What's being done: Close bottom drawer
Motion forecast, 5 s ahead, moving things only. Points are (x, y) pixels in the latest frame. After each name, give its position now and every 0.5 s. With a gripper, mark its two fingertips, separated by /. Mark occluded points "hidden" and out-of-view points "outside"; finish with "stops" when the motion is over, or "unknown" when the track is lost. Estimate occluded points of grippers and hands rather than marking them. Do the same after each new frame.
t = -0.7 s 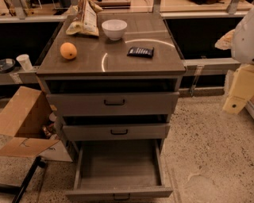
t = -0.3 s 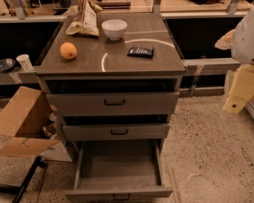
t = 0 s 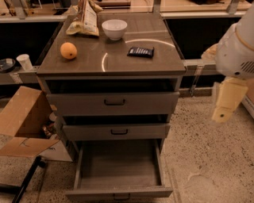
white gripper with yellow fingers: (202, 57)/(217, 123) (172, 92)/(190, 150) (157, 113)/(174, 167) (150, 127)/(163, 179) (144, 142)/(156, 190) (140, 155)/(152, 199) (139, 166)/(149, 201) (137, 171)/(149, 201) (139, 179)/(150, 201) (140, 190)/(150, 201) (141, 196)/(150, 201)

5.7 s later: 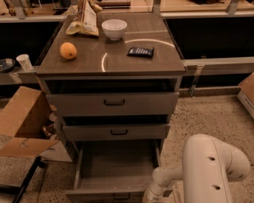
gray drawer with black handle: (119, 170) (119, 169) (119, 169) (119, 167) (119, 163) (119, 162) (119, 161) (119, 158) (119, 154) (119, 149) (118, 145)
white gripper with yellow fingers: (143, 198)/(150, 201) (143, 197)/(150, 201) (143, 196)/(150, 201) (142, 194)/(151, 201) (144, 186)/(152, 201) (145, 183)/(150, 200) (147, 180)/(145, 191) (145, 179)/(144, 190) (143, 173)/(146, 193) (142, 163)/(146, 190) (141, 157)/(146, 186)

